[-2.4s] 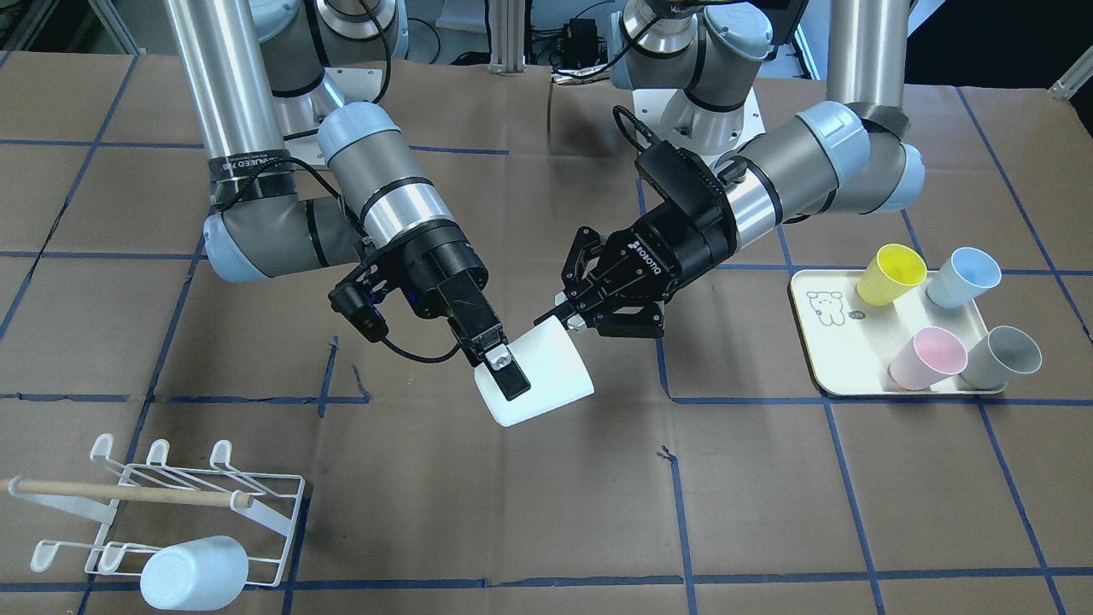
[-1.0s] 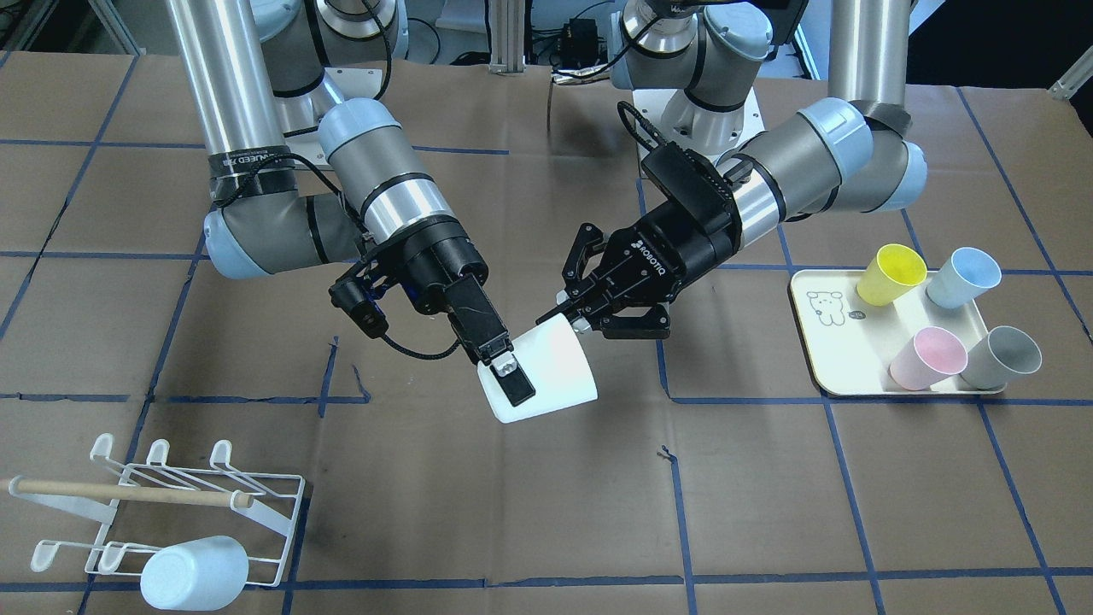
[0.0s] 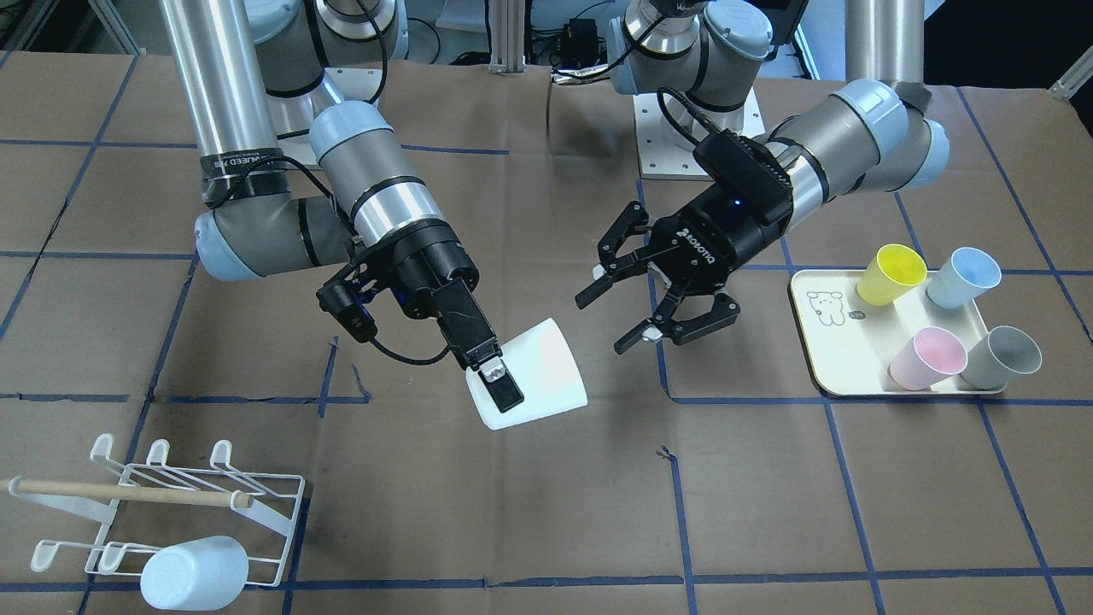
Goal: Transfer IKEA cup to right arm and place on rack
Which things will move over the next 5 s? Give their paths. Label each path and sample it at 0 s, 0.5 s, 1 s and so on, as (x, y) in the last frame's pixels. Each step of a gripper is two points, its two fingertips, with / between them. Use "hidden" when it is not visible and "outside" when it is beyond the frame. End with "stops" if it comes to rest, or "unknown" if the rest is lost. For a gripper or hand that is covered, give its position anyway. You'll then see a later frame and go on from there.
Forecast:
white plastic cup: (528, 374) (430, 406) (299, 429) (161, 451) (39, 475) (24, 512) (8, 549) (6, 568) (20, 565) (34, 562) (48, 560)
robot's left gripper: (612, 346)/(578, 305) (714, 360)/(658, 309) (789, 410)/(710, 360) (810, 425)/(739, 401) (801, 372)/(723, 366) (783, 301)/(700, 298) (782, 280)/(698, 277) (817, 274)/(733, 274) (820, 273)/(737, 275) (797, 287)/(715, 289) (792, 290)/(710, 291)
robot's right gripper: (509, 405)/(512, 417) (416, 435)/(420, 451) (270, 457)/(250, 481) (132, 470)/(77, 482) (3, 490)/outside outside outside outside (27, 596)/outside (51, 588)/outside (54, 585)/outside

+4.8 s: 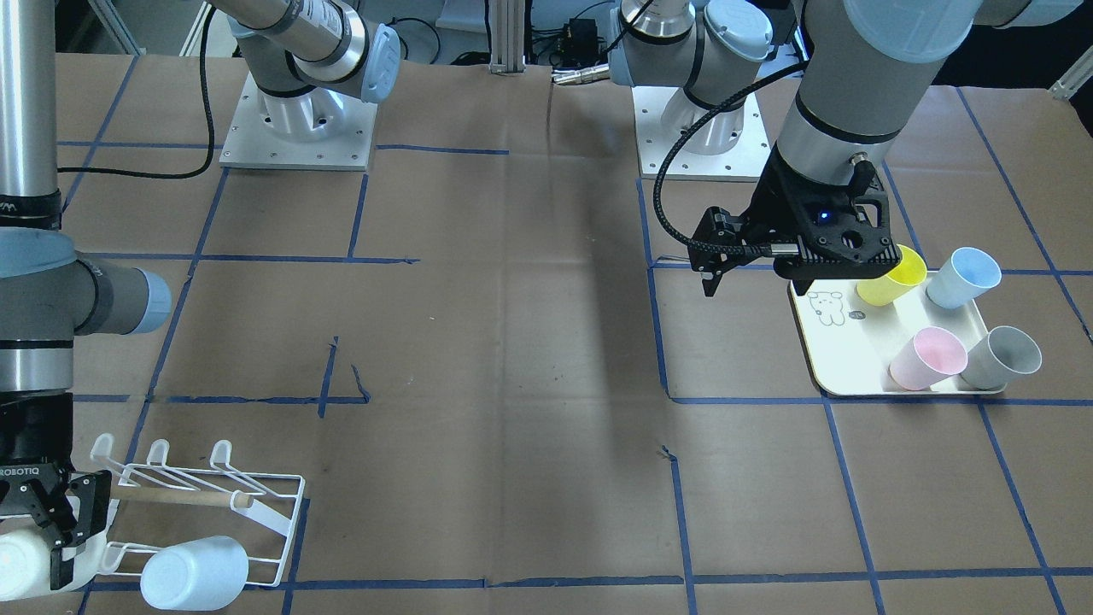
white plastic cup: (41, 560) (54, 560) (68, 560) (77, 560) stops
robot's right gripper: (54, 586)/outside (63, 578)/outside (56, 575)/outside (26, 557)/outside (59, 506)/outside (161, 451)/(69, 463) (262, 375)/(177, 385) (314, 273)/(229, 280) (318, 254)/(234, 252) (312, 267)/(228, 264) (313, 262)/(228, 258)

